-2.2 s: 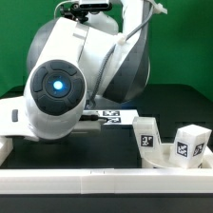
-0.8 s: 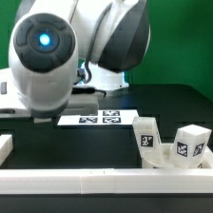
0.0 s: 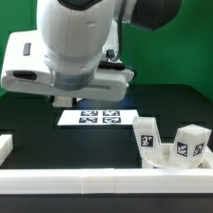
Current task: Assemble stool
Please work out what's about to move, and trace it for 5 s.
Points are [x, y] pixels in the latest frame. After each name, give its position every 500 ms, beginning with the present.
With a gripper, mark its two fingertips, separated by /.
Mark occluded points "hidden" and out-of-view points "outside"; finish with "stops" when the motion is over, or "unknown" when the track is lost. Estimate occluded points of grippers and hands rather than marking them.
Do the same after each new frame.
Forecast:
white stool leg with tags: [63, 100] [61, 102] [72, 101] [92, 101] [110, 101] [127, 101] [144, 103] [155, 103] [172, 104] [176, 109] [184, 115]
gripper: [52, 102]/[70, 104] [51, 102]/[70, 104] [65, 92]/[84, 93] [73, 95]/[92, 96] [99, 90]/[118, 90] [114, 87]/[132, 87] [133, 90]/[151, 89] [153, 88]/[172, 86] [162, 89]/[182, 87] [170, 97]/[191, 95] [175, 100]/[195, 98]

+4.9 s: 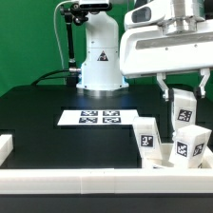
white stool leg with tags: [184, 114] [183, 118] [183, 122] [182, 125] [180, 126] [179, 127] [174, 128] [170, 128] [167, 128] stops
gripper: [175, 100]/[195, 98] [175, 104]/[195, 103] [174, 108]/[194, 106] [173, 111]/[193, 110] [172, 112]/[191, 111] [170, 112]/[192, 110] [160, 111]/[199, 109] [159, 101]/[200, 98] [161, 100]/[202, 97] [163, 99]/[203, 97] [163, 102]/[202, 99]

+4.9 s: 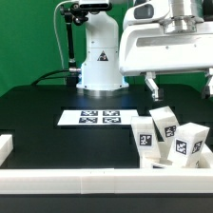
white stool leg with tags: [167, 128] [167, 128] [167, 128] [167, 128] [167, 128] [167, 128] [167, 128] [167, 128] [167, 129] [167, 129] [176, 130]
white stool leg with tags: [146, 139] [146, 139] [146, 139] [146, 139] [146, 139] [146, 139] [146, 139] [145, 139] [144, 138] [142, 137] [145, 134]
white stool leg with tags: [188, 146] [188, 146] [188, 146] [188, 146] [188, 146] [188, 146] [188, 146] [187, 146] [182, 147] [177, 148] [165, 149]
round white stool seat: [170, 160] [170, 160] [170, 160] [170, 160] [170, 160] [170, 160] [170, 160] [169, 160] [168, 160] [166, 161] [165, 160]
gripper: [163, 100]/[203, 98] [161, 101]/[200, 98] [158, 102]/[195, 98] [158, 106]/[183, 98] [161, 107]/[173, 99] [162, 113]/[160, 101] [169, 120]/[164, 107] [172, 123]/[167, 109] [169, 119]/[167, 111] [167, 118]/[169, 112] [170, 116]/[183, 113]

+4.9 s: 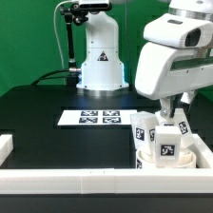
white stool leg with tags: [175, 130] [179, 132] [180, 133] [180, 133] [179, 134] [184, 136] [188, 137] stops
white stool leg with tags: [145, 134] [146, 133] [147, 132] [147, 131] [147, 130] [154, 131] [158, 132] stops
white stool leg with tags: [167, 149] [157, 148] [150, 147] [144, 145] [139, 143] stops
round white stool seat: [166, 160] [163, 160] [160, 159] [156, 159] [153, 158] [155, 158] [158, 159] stops
gripper: [170, 117]/[181, 113] [172, 115]/[190, 115] [172, 115]/[192, 117] [172, 115]/[192, 119] [176, 115]/[193, 121] [180, 118]/[192, 124] [188, 120]/[196, 124] [184, 114]/[199, 122] [182, 111]/[202, 119] [176, 111]/outside [176, 113]/outside

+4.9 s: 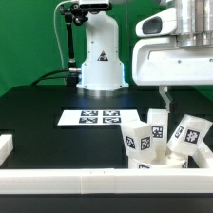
white stool leg with tags: [188, 136] [188, 136] [188, 136] [188, 136] [188, 136] [188, 136] [188, 137] [187, 137] [178, 136] [173, 137] [174, 137]
white stool leg with tags: [157, 132] [157, 132] [157, 132] [157, 132] [157, 132] [157, 132] [158, 132] [157, 131] [155, 130] [156, 128] [166, 128]
white stool leg with tags: [138, 142] [138, 142] [138, 142] [138, 142] [138, 142] [138, 142] [138, 142] [137, 142] [131, 138] [129, 135] [134, 133]
round white stool seat: [158, 159] [158, 159] [158, 159] [158, 159] [158, 159] [158, 159] [158, 159] [157, 159] [152, 156] [150, 155] [156, 155]
gripper: [177, 113]/outside [178, 115]/outside [185, 117]/outside [188, 118]/[202, 114] [199, 118]/[197, 114] [197, 124]/[189, 119] [192, 125]/[186, 121] [189, 125]/[187, 122] [170, 125]/[175, 121] [165, 125]/[179, 122] [164, 125]/[183, 124]

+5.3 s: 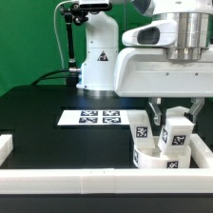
white stool leg with tags: [175, 138] [183, 138] [185, 138] [187, 139] stops
white stool leg with tags: [175, 128] [176, 128] [171, 129] [166, 131] [164, 131] stops
white stool leg with tags: [141, 132] [146, 135] [151, 139] [155, 143] [157, 144] stops
round white stool seat: [162, 154] [168, 155] [170, 157] [172, 159] stops
gripper: [166, 124]/[186, 124] [175, 123]/[197, 125] [180, 123]/[200, 126] [186, 123]/[200, 127] [192, 124]/[200, 128] [192, 121]/[202, 130] [188, 112]/[210, 117] [182, 112]/outside [182, 111]/outside [179, 113]/outside [185, 116]/[211, 109]

